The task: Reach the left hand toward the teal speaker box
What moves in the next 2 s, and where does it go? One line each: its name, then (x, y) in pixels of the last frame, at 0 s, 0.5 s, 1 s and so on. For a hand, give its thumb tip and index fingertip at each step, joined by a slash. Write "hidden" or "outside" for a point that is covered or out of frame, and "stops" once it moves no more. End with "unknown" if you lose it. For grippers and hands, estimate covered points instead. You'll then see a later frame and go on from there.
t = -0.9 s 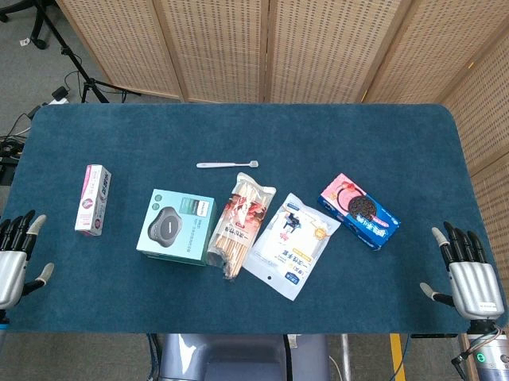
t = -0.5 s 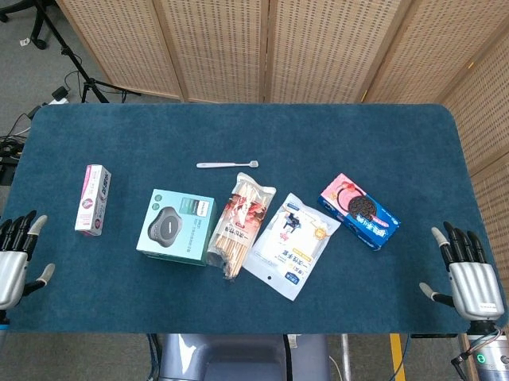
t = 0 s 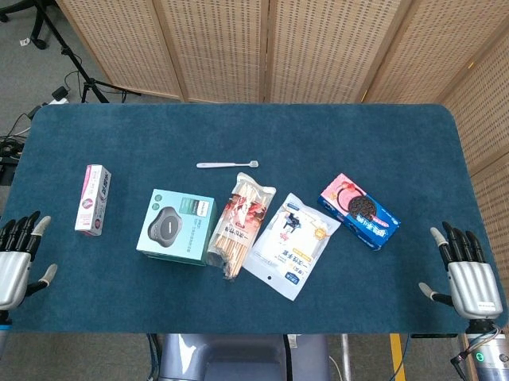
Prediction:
left robot hand: (55, 265)/(49, 217) (60, 265)/(54, 217) (84, 259)/(84, 214) (118, 261)/(132, 223) (130, 269)/(148, 233)

